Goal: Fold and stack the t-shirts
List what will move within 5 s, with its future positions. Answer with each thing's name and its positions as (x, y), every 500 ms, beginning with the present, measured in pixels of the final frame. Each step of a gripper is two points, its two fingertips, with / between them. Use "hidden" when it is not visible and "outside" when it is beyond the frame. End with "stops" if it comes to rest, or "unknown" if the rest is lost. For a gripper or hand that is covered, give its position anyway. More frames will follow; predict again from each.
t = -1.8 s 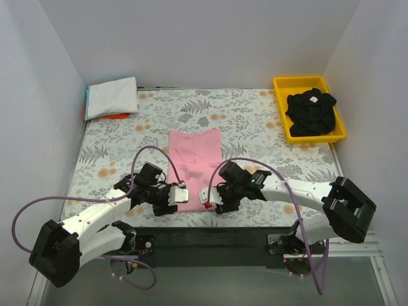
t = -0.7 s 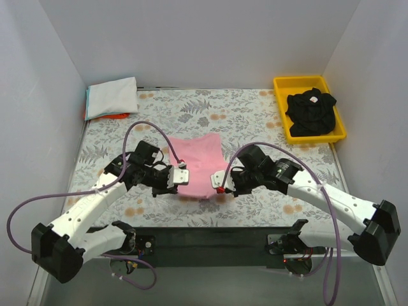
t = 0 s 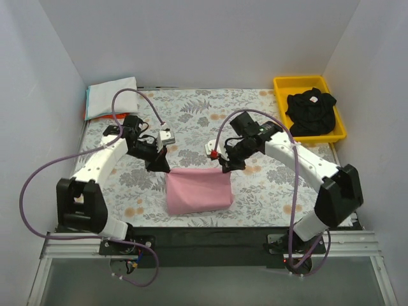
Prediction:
pink t-shirt: (199, 190) (197, 190) (195, 186) (192, 179) (192, 177) (194, 170) (195, 162) (196, 159) stops
robot's left gripper: (170, 170)/(171, 171) (168, 173)/(169, 174) (168, 165)/(169, 165) (163, 147)/(169, 151) (177, 158)/(185, 157) (182, 190)/(190, 178) (170, 155)/(181, 147) (141, 159)/(154, 146) (141, 164)/(154, 149) (143, 167)/(155, 152) (150, 177)/(160, 161)
robot's right gripper: (222, 172)/(222, 172) (213, 175)/(213, 175) (211, 164)/(211, 164) (212, 145)/(216, 135) (201, 173)/(206, 167) (207, 183)/(213, 189) (209, 148)/(217, 145) (178, 171)/(181, 157) (171, 179)/(172, 171) (171, 186)/(172, 180) (173, 175)/(173, 175)

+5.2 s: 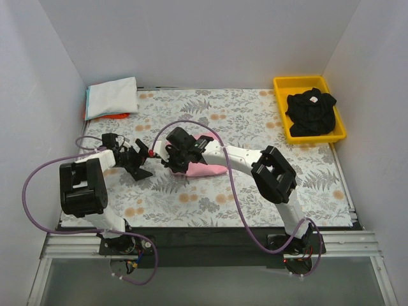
pink t-shirt: (197, 157) (193, 159) (186, 159) (163, 126) (149, 100) (128, 84) (126, 83) (119, 82) (120, 92) (116, 96) (114, 97)
robot's left gripper: (152, 174)/(161, 157) (168, 170)/(173, 152) (171, 155)/(172, 154) (152, 121)/(154, 120) (138, 91)/(139, 91) (119, 73)/(121, 74) (120, 78)/(122, 78) (108, 72)/(109, 72) (104, 86)/(106, 86) (82, 79)/(100, 85) (92, 66)/(113, 68)
robot's right gripper: (173, 171)/(173, 171) (166, 165)/(166, 165) (162, 164)/(162, 161) (201, 146)/(207, 139) (199, 150)/(204, 143) (198, 154)/(207, 141) (199, 155)/(208, 142) (199, 155)/(208, 142) (199, 155)/(208, 143) (199, 155)/(209, 143) (214, 139)/(226, 127)

